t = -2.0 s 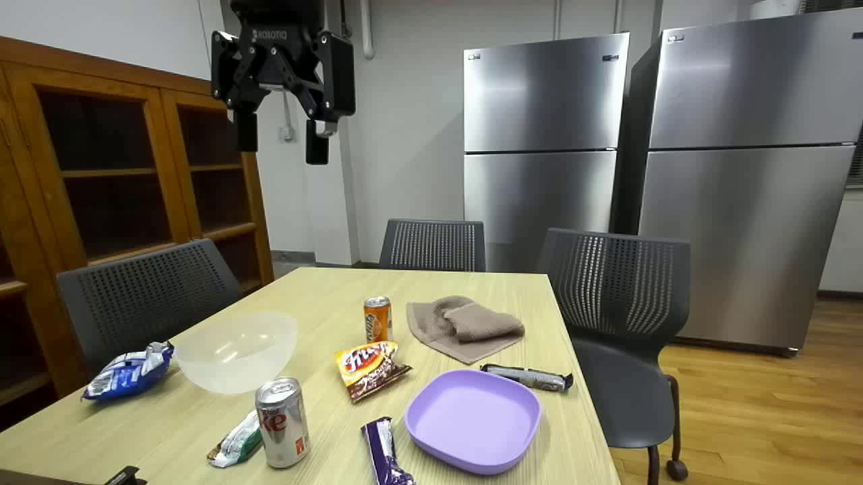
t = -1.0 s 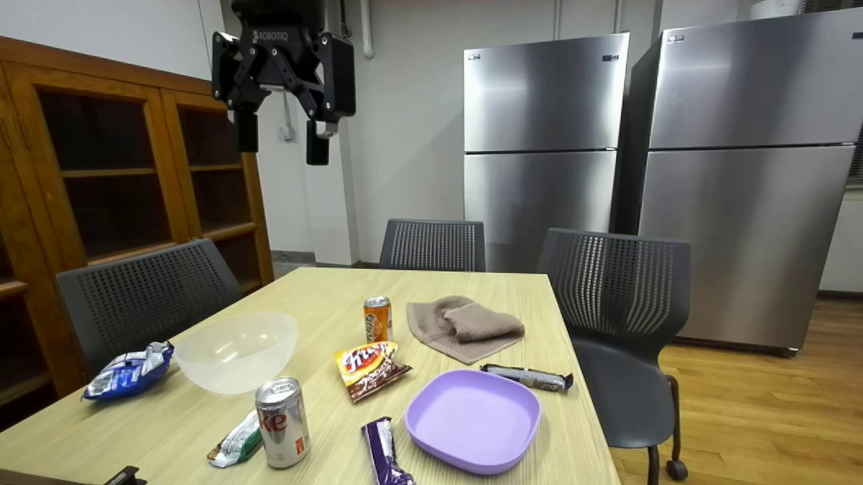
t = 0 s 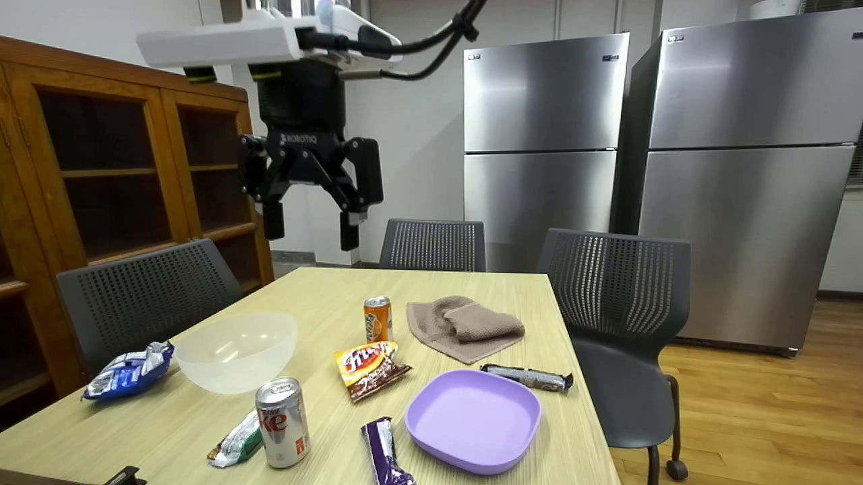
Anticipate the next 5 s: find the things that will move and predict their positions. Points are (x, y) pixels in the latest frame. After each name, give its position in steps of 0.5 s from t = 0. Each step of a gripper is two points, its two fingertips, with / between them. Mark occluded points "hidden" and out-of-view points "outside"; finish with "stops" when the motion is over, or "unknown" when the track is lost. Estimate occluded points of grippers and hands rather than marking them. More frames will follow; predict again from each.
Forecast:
gripper: (351, 248)/(279, 240) (387, 302)/(313, 300) (405, 335)/(331, 340) (405, 334)/(332, 338) (403, 353)/(330, 359) (402, 384)/(334, 398) (395, 426)/(327, 446) (402, 450)/(334, 471) (404, 462)/(335, 484) (407, 458)/(339, 480) (402, 465)/(350, 482)

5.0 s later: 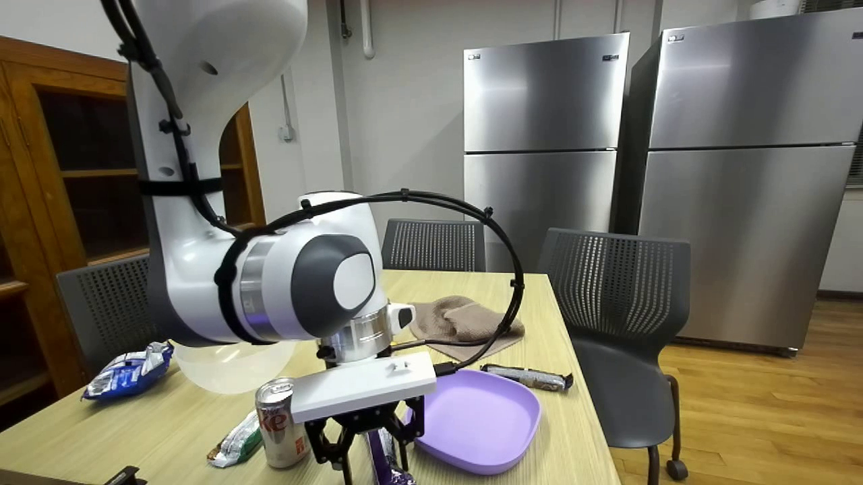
purple snack bar: (386, 458) (373, 459) (379, 455) (380, 428) (387, 406) (416, 383) (433, 389) (437, 403) (442, 411) stops
gripper: (402, 465)/(350, 482) (383, 473)/(364, 480) (386, 464)/(373, 468) (388, 434)/(376, 438) (393, 414)/(381, 415) (423, 388)/(412, 389) (441, 393)/(430, 392) (446, 406)/(435, 405) (455, 407)/(423, 403) (493, 380)/(436, 372) (505, 376)/(448, 366)

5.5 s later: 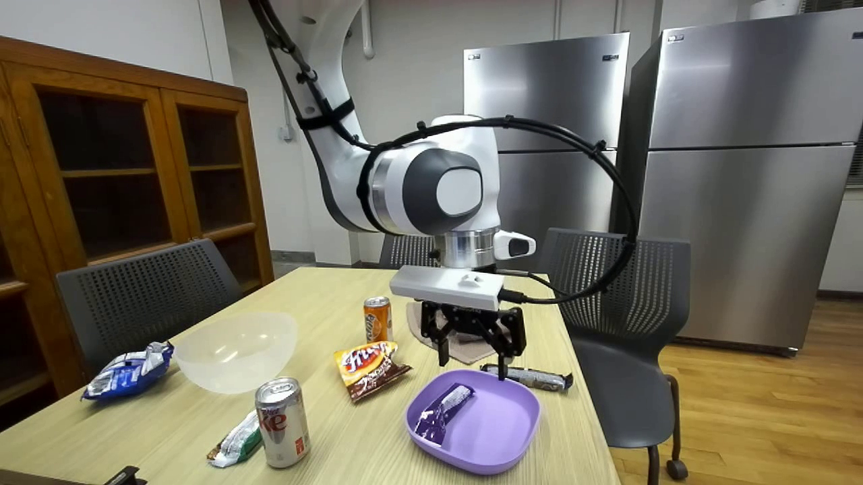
dark and silver snack bar: (527, 377) (527, 377) (527, 377) (527, 377) (528, 376) (529, 374) (530, 372) (535, 365) (533, 358) (517, 369) (488, 390)
gripper: (502, 377)/(446, 366) (505, 371)/(460, 355) (523, 367)/(483, 348) (536, 377)/(502, 357) (541, 391)/(510, 369) (537, 390)/(514, 373) (532, 383)/(525, 377) (543, 377)/(536, 371) (547, 365)/(536, 360) (529, 377)/(518, 372) (499, 397)/(486, 392)

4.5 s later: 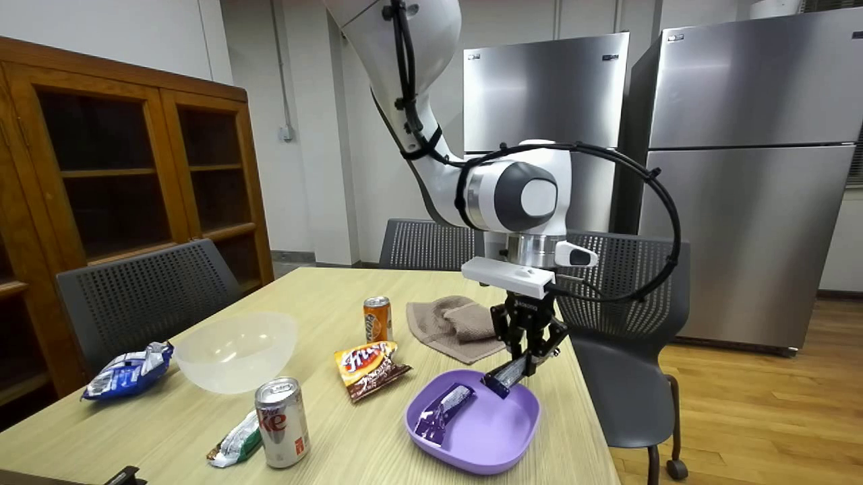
dark and silver snack bar: (519, 368) (490, 389) (461, 410) (460, 424) stops
gripper: (531, 376)/(519, 371) (501, 396)/(488, 391) (472, 413)/(459, 407) (472, 412)/(444, 401) (485, 406)/(434, 386) (471, 381)/(422, 366) (447, 361)/(399, 351) (433, 351)/(384, 350) (426, 348)/(377, 354) (426, 347)/(378, 353) (414, 342)/(367, 349)

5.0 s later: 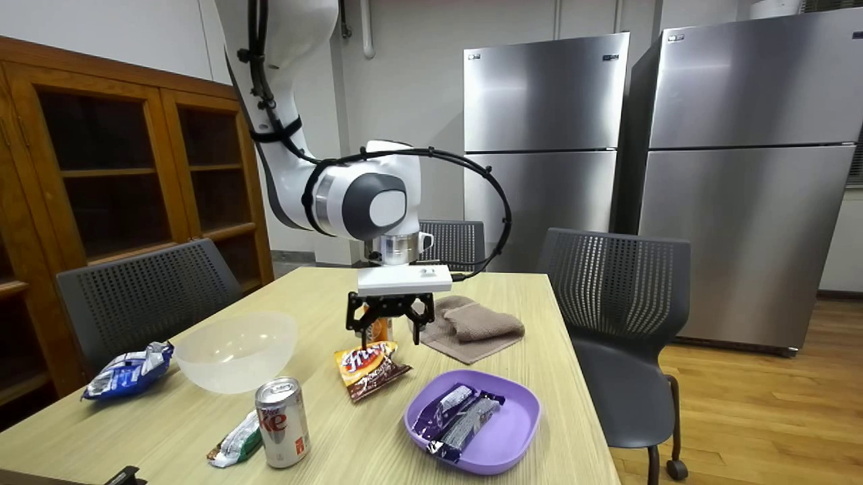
Fritos chip bag: (371, 370) (371, 370) (371, 370) (370, 369) (369, 367) (362, 362) (344, 341) (328, 314) (307, 304) (282, 304) (267, 307)
gripper: (414, 342)/(367, 349) (404, 353)/(358, 359) (400, 361)/(357, 367) (387, 367)/(371, 369) (380, 366)/(380, 366) (369, 359)/(369, 359) (353, 334)/(352, 334) (340, 305)/(339, 305) (318, 296)/(318, 296) (292, 294)/(292, 294) (277, 299)/(277, 299)

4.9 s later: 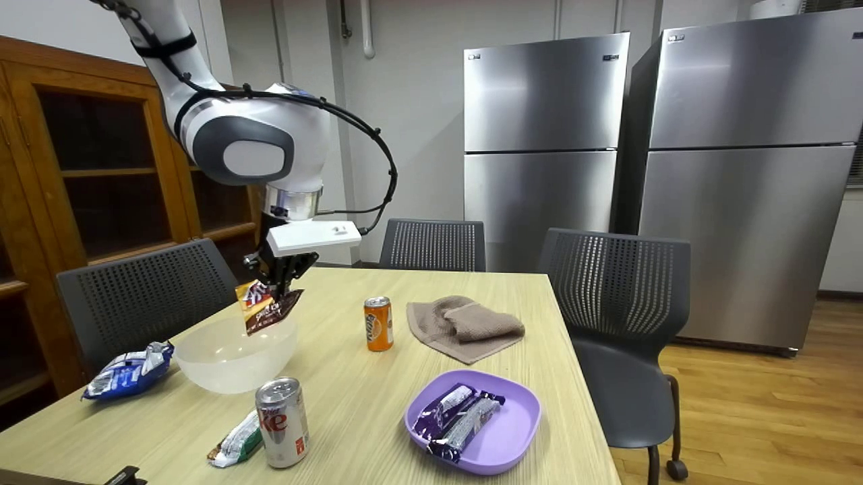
Fritos chip bag: (267, 306) (268, 314) (267, 332) stops
gripper: (278, 298)/(278, 298) (278, 306)/(278, 306) (292, 309)/(275, 315) (304, 297)/(265, 312) (293, 275)/(252, 294) (281, 268)/(237, 289) (276, 289)/(227, 309) (276, 290)/(227, 309) (262, 292)/(210, 310) (223, 291)/(164, 305) (188, 287)/(124, 298)

